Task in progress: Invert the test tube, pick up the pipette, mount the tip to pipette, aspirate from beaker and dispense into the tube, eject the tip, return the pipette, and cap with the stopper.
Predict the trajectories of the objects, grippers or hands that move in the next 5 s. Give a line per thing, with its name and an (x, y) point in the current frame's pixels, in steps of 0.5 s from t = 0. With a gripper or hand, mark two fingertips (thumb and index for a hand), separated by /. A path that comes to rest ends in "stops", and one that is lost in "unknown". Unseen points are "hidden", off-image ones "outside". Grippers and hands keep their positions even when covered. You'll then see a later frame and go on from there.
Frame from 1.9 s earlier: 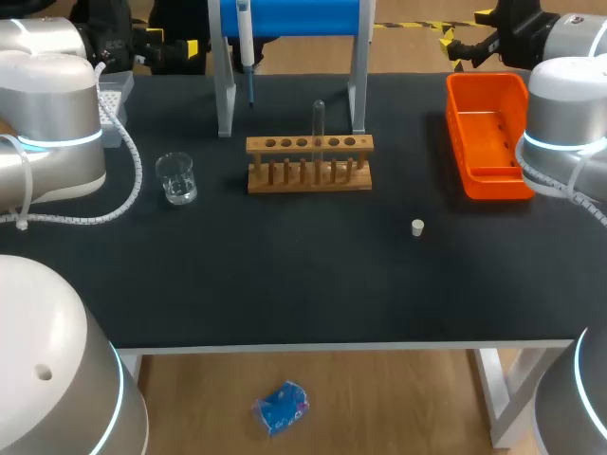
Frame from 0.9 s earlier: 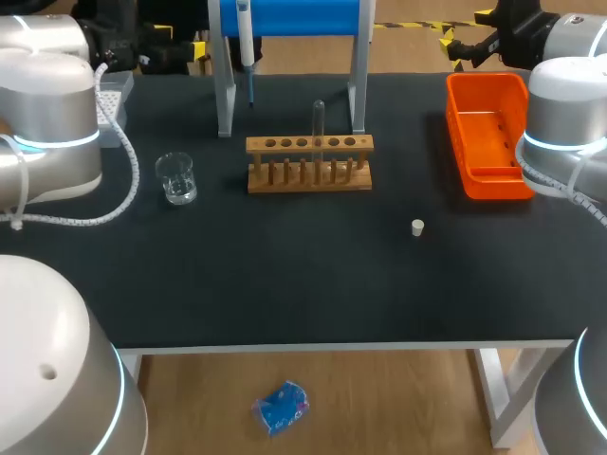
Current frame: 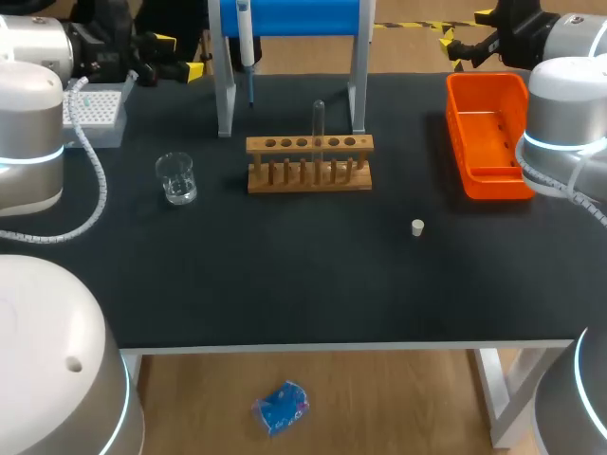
robot's left gripper: (176, 44)/(201, 66) (194, 69)/(211, 98) (197, 88)/(211, 117) stops
robot's right gripper: (439, 42)/(470, 18) (439, 42)/(470, 18) (440, 42)/(471, 18) (414, 59)/(433, 29) (404, 91)/(415, 60) (402, 98)/(413, 67) (369, 136)/(367, 102) (349, 136)/(344, 102) (345, 137)/(339, 105) (320, 138)/(313, 107) (310, 132)/(302, 107)

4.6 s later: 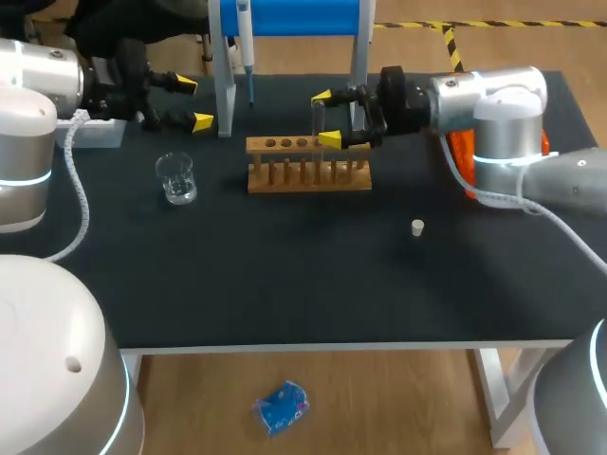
clear glass test tube: (318, 141) (318, 141) (318, 141) (318, 137) (319, 130) (318, 121) (318, 111) (318, 91) (322, 85) stops
human hand on the left: outside outside outside (163, 26)/(155, 30) (182, 32)/(176, 39) (203, 37)/(199, 45) (209, 37)/(204, 45) (209, 36)/(203, 44) (206, 33)/(199, 43) (191, 31)/(183, 41) (160, 21)/(152, 27)
robot's left gripper: (197, 88)/(211, 117) (197, 88)/(211, 117) (197, 88)/(211, 117) (197, 88)/(211, 117) (197, 88)/(211, 117) (197, 88)/(211, 117) (197, 88)/(211, 117) (197, 88)/(211, 117) (197, 88)/(211, 117) (201, 73)/(214, 110) (201, 75)/(216, 116)
robot's right gripper: (315, 137)/(308, 105) (309, 130)/(303, 109) (307, 124)/(305, 117) (307, 119)/(305, 112) (308, 111)/(305, 104) (308, 101)/(305, 94) (308, 93)/(306, 86) (307, 68)/(305, 61) (310, 63)/(309, 56) (310, 50)/(308, 48) (310, 48)/(308, 48)

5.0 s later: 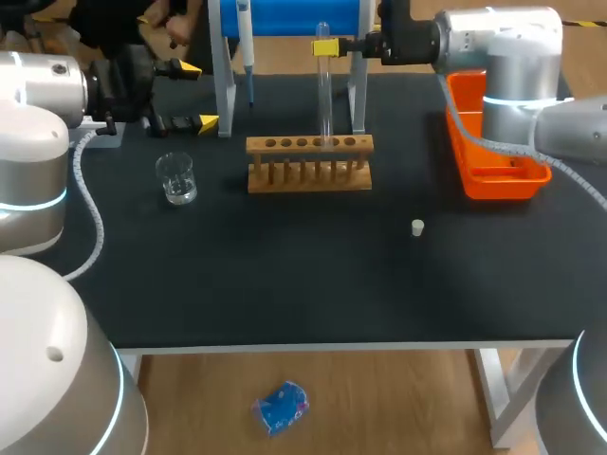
clear glass test tube: (325, 86) (327, 85) (329, 84) (331, 83) (333, 85) (335, 89) (335, 97) (335, 103) (335, 106) stops
robot's left gripper: (201, 75)/(216, 116) (210, 69)/(221, 120) (211, 73)/(219, 126) (224, 72)/(227, 124) (222, 82)/(227, 129) (229, 84)/(232, 130) (237, 83)/(236, 127) (248, 95)/(247, 137) (250, 98)/(248, 139) (284, 93)/(278, 131) (313, 95)/(311, 134)
robot's right gripper: (310, 48)/(308, 48) (312, 43)/(310, 45) (312, 41)/(310, 45) (315, 40)/(313, 46) (315, 43)/(313, 50) (317, 41)/(315, 49) (312, 50)/(311, 59) (315, 68)/(313, 77) stops

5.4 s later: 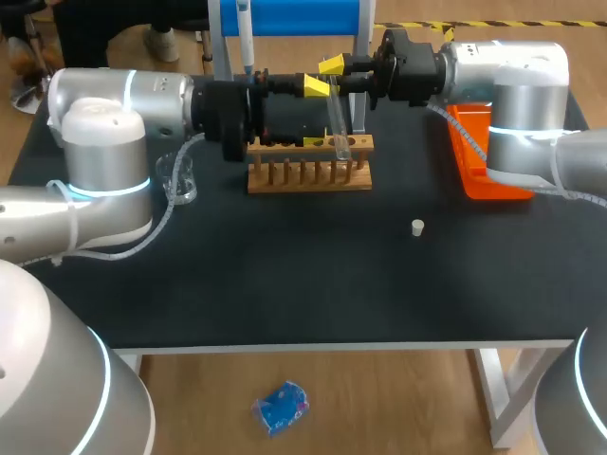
clear glass test tube: (336, 108) (336, 108) (336, 108) (336, 108) (336, 108) (335, 108) (327, 105) (320, 104) (313, 103) stops
robot's left gripper: (329, 96)/(326, 134) (339, 96)/(334, 138) (345, 93)/(338, 137) (349, 103)/(345, 132) (349, 115)/(347, 125) (348, 115)/(346, 125) (340, 113)/(339, 123) (330, 108)/(330, 119) (324, 104)/(323, 115) stops
robot's right gripper: (315, 69)/(314, 78) (315, 69)/(314, 78) (315, 69)/(314, 78) (315, 69)/(314, 78) (315, 69)/(314, 78) (316, 63)/(313, 83) (323, 50)/(315, 88) (350, 57)/(342, 83) (351, 55)/(343, 81) (371, 75)/(363, 86) (388, 94)/(384, 91)

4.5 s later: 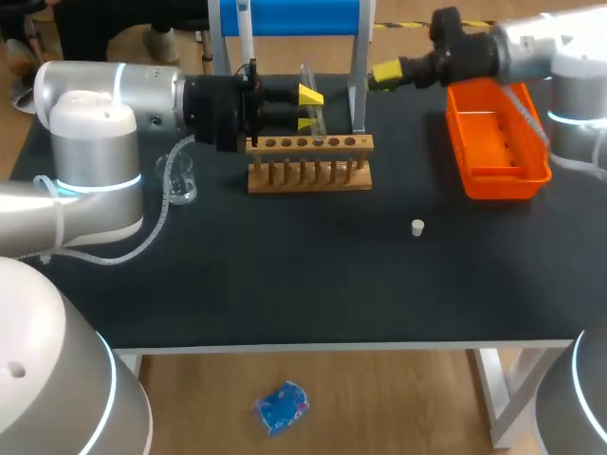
robot's left gripper: (323, 105)/(322, 115) (323, 105)/(322, 115) (323, 105)/(322, 115) (323, 105)/(322, 115) (322, 98)/(322, 110) (326, 94)/(327, 106) (325, 82)/(326, 95) (324, 81)/(325, 93) (330, 83)/(330, 93) stops
robot's right gripper: (371, 75)/(363, 86) (388, 94)/(384, 91) (386, 124)/(382, 100) (396, 143)/(393, 114) stops

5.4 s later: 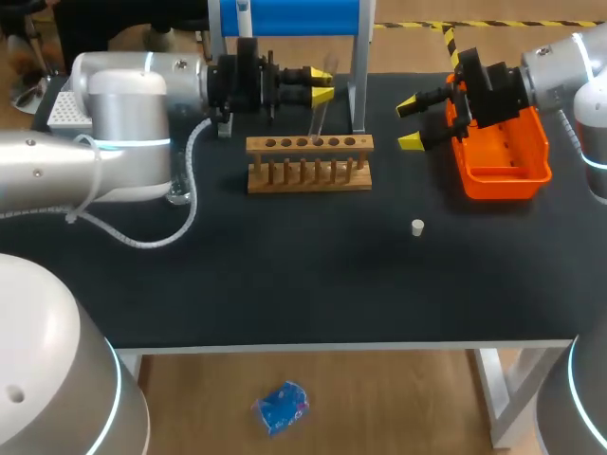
clear glass test tube: (322, 97) (329, 95) (330, 97) (329, 97) (330, 96) (330, 96) (329, 96) (326, 99) (323, 103) (321, 108) (318, 113)
robot's left gripper: (334, 80)/(334, 88) (341, 77)/(342, 85) (341, 78)/(341, 85) (341, 78)/(341, 85) (340, 73)/(341, 80) (341, 79)/(342, 85) (340, 77)/(341, 83) (336, 79)/(338, 85) (333, 84)/(335, 91) (329, 89)/(331, 95) (324, 93)/(326, 99)

